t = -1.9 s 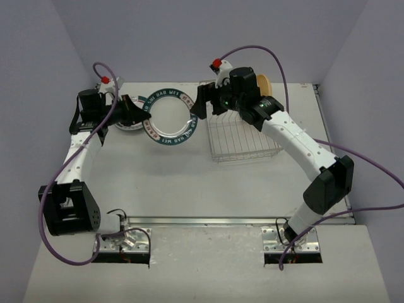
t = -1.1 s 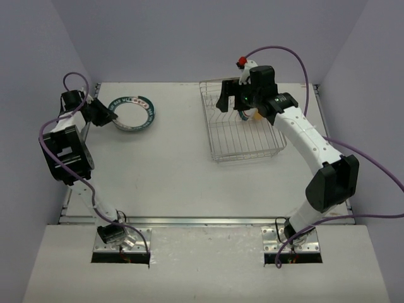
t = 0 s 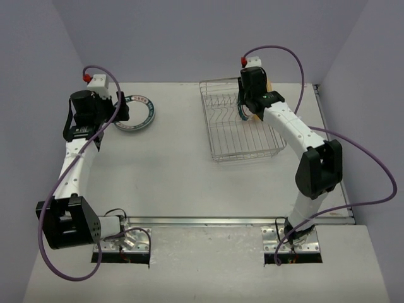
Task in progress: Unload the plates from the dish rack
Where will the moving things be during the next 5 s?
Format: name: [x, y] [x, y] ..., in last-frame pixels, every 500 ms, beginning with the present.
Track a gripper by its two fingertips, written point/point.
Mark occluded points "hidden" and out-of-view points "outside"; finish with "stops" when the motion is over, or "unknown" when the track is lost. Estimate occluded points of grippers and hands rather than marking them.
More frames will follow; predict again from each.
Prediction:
white plate with green and red rings: [248, 98] [248, 98] [247, 98] hidden [214, 78] [200, 106] [183, 139] [168, 124] [131, 107] [128, 111] [130, 112]
robot's left gripper: [103, 107]/[126, 108] [109, 109]/[131, 109] [111, 111]/[133, 111] [112, 110]/[134, 109] [129, 103]/[147, 106] [152, 113]/[164, 118] [162, 125]/[165, 127] [149, 115]/[149, 115] [112, 105]/[112, 105] [107, 113]/[115, 107] [105, 95]/[126, 94]
robot's right gripper: [248, 95]/[259, 94] [253, 90]/[262, 89] [258, 94]/[259, 94] [257, 81]/[257, 81] [240, 63]/[240, 63] [205, 118]/[205, 118] [199, 126]/[199, 126] [196, 122]/[213, 112] [209, 120]/[227, 112] [216, 118]/[234, 111] [235, 101]/[257, 97]

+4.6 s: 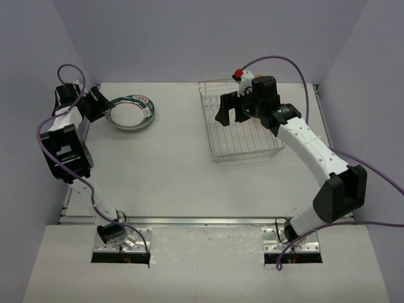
yellow plate: [261, 97] [261, 97] [261, 97] [260, 97] [258, 97] [257, 87] [257, 68] [232, 74] [198, 117] [194, 121] [140, 94]
robot's left gripper: [106, 113]/[115, 106] [106, 94]/[127, 94] [120, 103]/[143, 108] [125, 103]/[147, 109] [126, 103]/[148, 109] [126, 103]/[148, 109] [126, 103]/[149, 109] [152, 100]/[170, 108] [163, 109]/[177, 116] [172, 116]/[172, 116] [123, 103]/[124, 103]
robot's right gripper: [216, 117]/[234, 111] [237, 99]/[260, 96] [259, 93]/[280, 92] [258, 96]/[277, 95] [255, 100]/[263, 100] [264, 100]/[267, 100] [271, 72]/[273, 71] [249, 72]/[251, 72] [213, 114]/[215, 113] [208, 119]/[211, 118] [211, 112]/[227, 110]

